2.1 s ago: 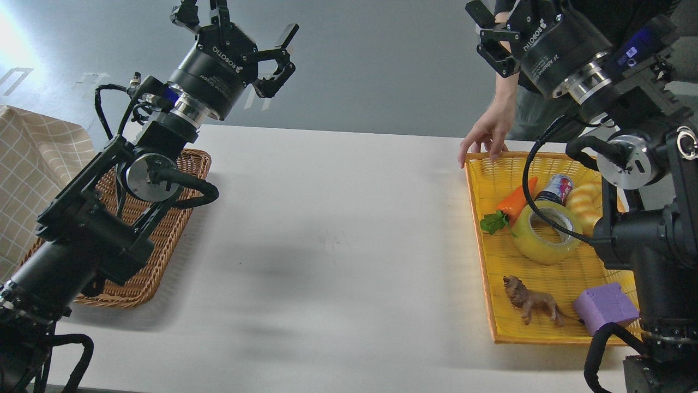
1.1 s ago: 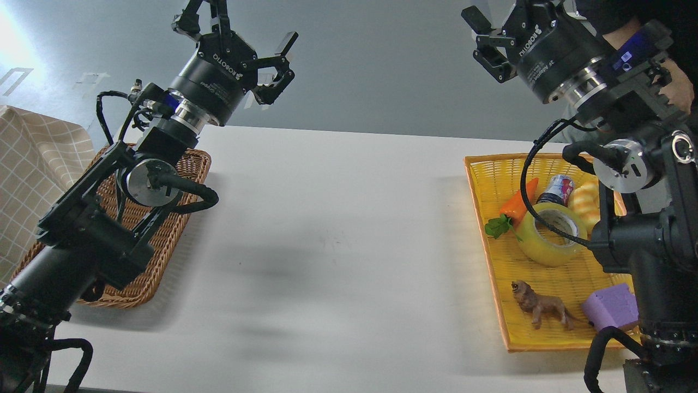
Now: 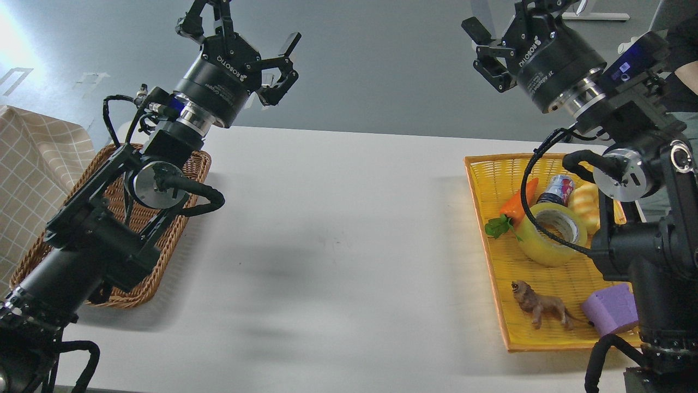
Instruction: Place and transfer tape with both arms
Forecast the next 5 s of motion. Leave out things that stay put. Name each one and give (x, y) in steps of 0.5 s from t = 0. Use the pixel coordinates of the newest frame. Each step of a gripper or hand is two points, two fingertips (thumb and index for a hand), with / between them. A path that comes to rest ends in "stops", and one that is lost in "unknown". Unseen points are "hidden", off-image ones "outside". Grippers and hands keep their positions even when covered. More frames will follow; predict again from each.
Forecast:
robot's left gripper: outside/(292, 31) outside/(292, 32) outside/(290, 32) outside/(288, 36) outside/(285, 48) (237, 4)/(284, 54) (239, 4)/(286, 54) (243, 8)/(288, 58) (246, 12)/(291, 61) (247, 18)/(291, 66) (248, 21)/(291, 69)
robot's right gripper: outside/(468, 15) outside/(468, 15) outside/(463, 18) (511, 25)/(513, 73) (528, 88)/(559, 109) (534, 89)/(563, 111) (534, 153)/(578, 157) (531, 190)/(575, 195) (542, 201)/(586, 208) (556, 214)/(599, 222) (562, 228)/(586, 233)

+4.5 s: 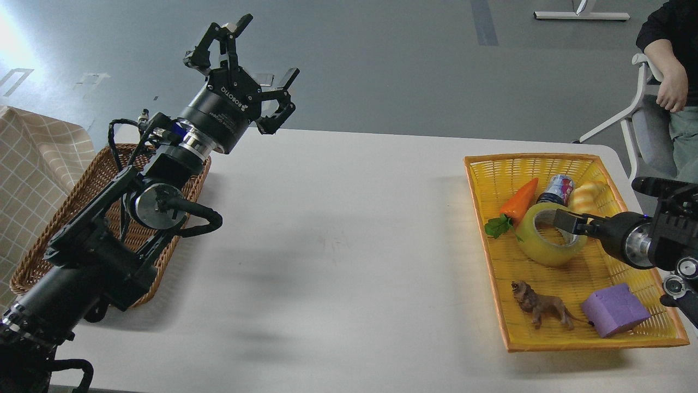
yellow tape roll: (551, 234) (550, 236) (550, 239) (551, 233) (544, 189) (457, 129) (368, 178) (337, 219) (350, 234) (349, 247) (353, 250)
human hand: (683, 105)/(672, 111) (688, 106)/(678, 111) (694, 107)/(685, 111) (697, 100)/(691, 106) outside outside outside outside outside outside outside
robot's left gripper: (247, 18)/(291, 67) (248, 21)/(291, 69) (247, 21)/(290, 69) (245, 23)/(288, 71) (243, 21)/(287, 69) (245, 15)/(290, 65) (224, 16)/(272, 65) (218, 15)/(267, 64) (215, 14)/(264, 63) (215, 17)/(263, 66) (206, 17)/(254, 67)
robot's right gripper: (557, 216)/(599, 224) (562, 229)/(585, 234) (563, 237)/(576, 240) (567, 239)/(573, 240) (581, 195)/(587, 197) (487, 119)/(490, 120) (384, 177)/(386, 177) (353, 208)/(355, 207) (364, 220)/(366, 219) (356, 238)/(370, 232) (344, 229)/(383, 217)

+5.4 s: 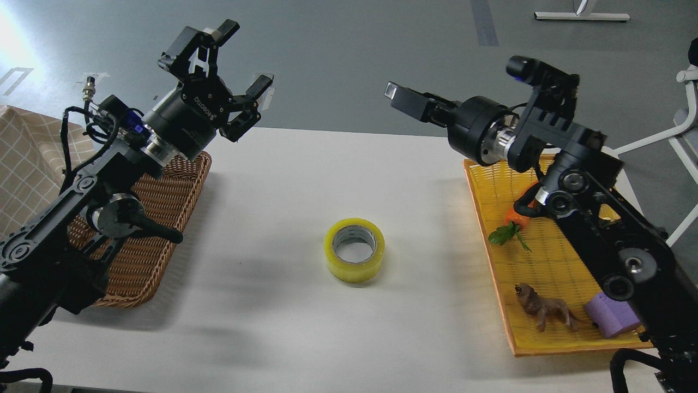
yellow tape roll: (353, 250) (353, 250) (353, 250) (353, 250) (353, 250) (353, 250) (353, 250) (353, 251) (352, 252) (349, 250) (335, 240)
yellow woven basket: (570, 252) (570, 252) (570, 252) (570, 252) (570, 252) (570, 252) (570, 252) (570, 252) (570, 252) (566, 248) (549, 231)
robot's left gripper: (224, 19)/(261, 71) (264, 50)/(275, 93) (346, 120)/(315, 121) (377, 191)/(342, 173) (349, 215)/(315, 199) (339, 239)/(306, 224) (336, 239)/(303, 225) (335, 236)/(302, 222) (338, 242)/(308, 228) (331, 241)/(327, 239) (319, 230)/(319, 230)
robot's right gripper: (375, 106)/(416, 113) outside/(499, 52) outside/(560, 53) outside/(592, 48) outside/(617, 12) outside outside outside outside/(620, 4) outside/(625, 10) outside/(622, 18)

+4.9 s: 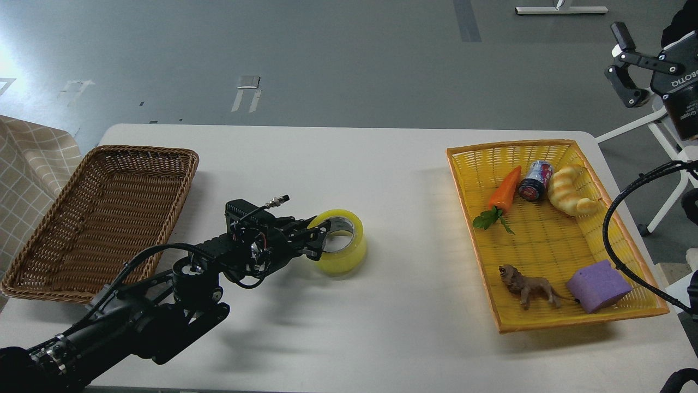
yellow tape roll: (336, 241) (331, 232) (343, 205) (305, 143) (191, 113) (132, 159) (98, 199) (90, 216) (94, 220) stops
yellow woven basket: (550, 233) (540, 221) stops
robot's left gripper: (322, 233)/(322, 233) (314, 216)/(314, 216) (327, 193)/(327, 193) (295, 128)/(295, 128) (175, 99)/(175, 99) (108, 147)/(108, 147) (70, 181)/(70, 181) (82, 211)/(56, 210) (91, 205)/(48, 206) (51, 105)/(32, 133) (171, 8)/(186, 50)
robot's right gripper: outside/(623, 17) outside/(618, 20) outside/(603, 28) outside/(601, 26) outside/(581, 34) outside/(579, 40) outside/(578, 45) outside/(577, 51) stops

